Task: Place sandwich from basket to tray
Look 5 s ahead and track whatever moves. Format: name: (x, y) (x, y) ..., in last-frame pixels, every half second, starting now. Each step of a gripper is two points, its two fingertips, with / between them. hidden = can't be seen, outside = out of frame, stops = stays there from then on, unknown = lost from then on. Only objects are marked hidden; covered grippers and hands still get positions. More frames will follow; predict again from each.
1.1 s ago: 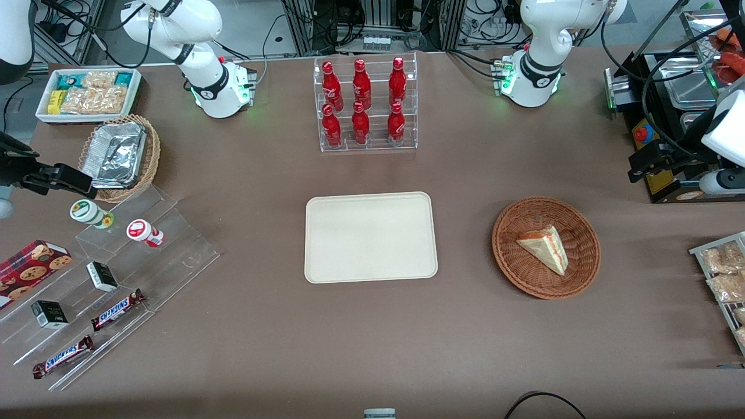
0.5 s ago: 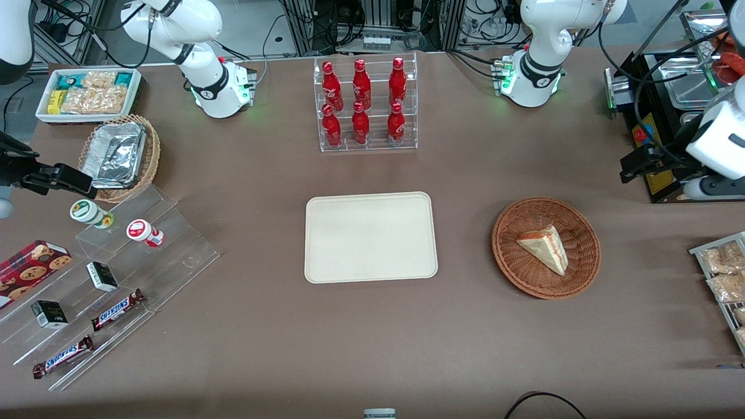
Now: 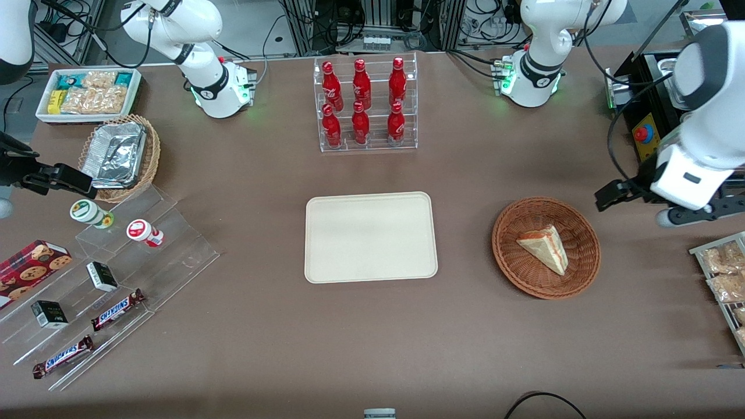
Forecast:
triangular sandwich: (546, 248) (546, 248) (546, 248) (546, 248) (546, 248) (546, 248) (546, 248) (549, 245) (482, 240) (409, 237) (378, 235)
gripper: (600, 208)/(641, 199) (580, 226)/(605, 204) (550, 233)/(571, 210) (541, 239)/(561, 217) (540, 241)/(560, 220) (538, 249)/(557, 227) (541, 246)/(549, 236) (552, 239)/(558, 233) (479, 223)/(485, 221) (400, 219)/(406, 219) (373, 223)/(378, 222)

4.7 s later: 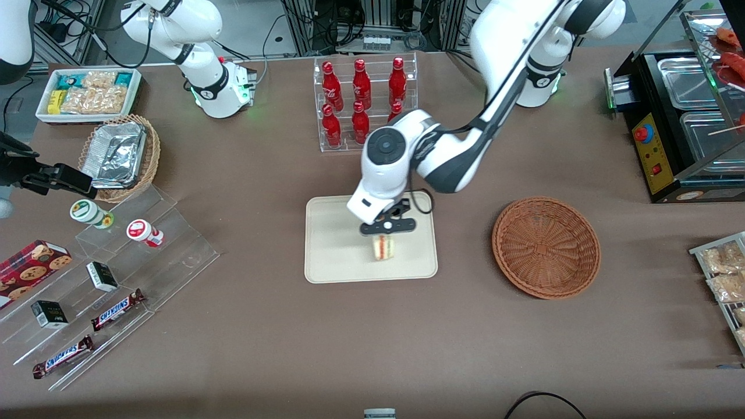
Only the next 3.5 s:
gripper: (380, 220)/(385, 220) (373, 223)/(378, 222) (368, 220)/(373, 220) (353, 223)/(379, 223) (377, 227)/(414, 219) (464, 219)/(505, 208) (571, 193)/(618, 187) (607, 174)/(655, 172)

